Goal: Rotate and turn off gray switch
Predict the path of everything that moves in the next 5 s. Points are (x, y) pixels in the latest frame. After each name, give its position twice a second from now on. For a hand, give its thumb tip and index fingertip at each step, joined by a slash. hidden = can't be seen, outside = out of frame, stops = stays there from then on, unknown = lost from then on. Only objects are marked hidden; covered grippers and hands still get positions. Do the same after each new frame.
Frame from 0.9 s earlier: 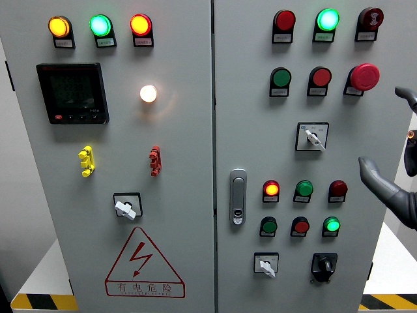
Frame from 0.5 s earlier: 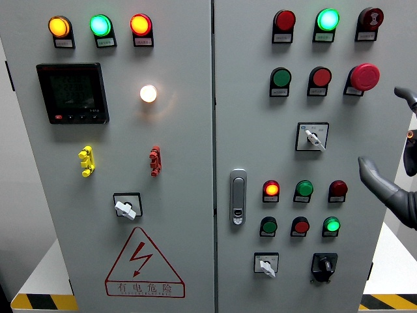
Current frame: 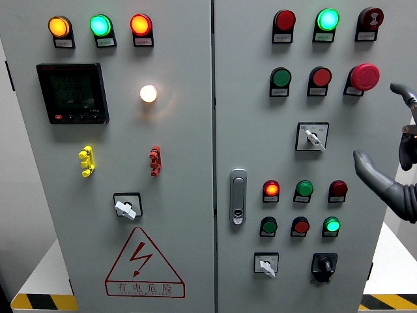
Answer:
gray five-fingered robot hand: (356, 153)/(392, 87) (343, 155)/(376, 108) (333, 153)/(362, 131) (318, 152)/(345, 137) (306, 153)/(334, 142) (298, 154)/(327, 144) (293, 153)/(323, 144) (293, 155)/(324, 147) (292, 152)/(323, 147) (291, 149)/(322, 145) (293, 145)/(321, 145)

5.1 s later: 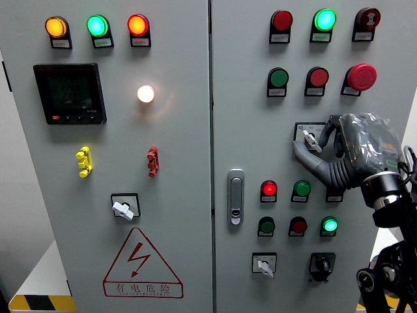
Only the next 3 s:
gray five-fingered robot hand: (295, 143)/(321, 145) (300, 138)/(319, 147) (303, 136)/(321, 149) (306, 137)/(321, 150) (328, 137)/(336, 144) (353, 156)/(358, 143) (360, 170)/(376, 122)

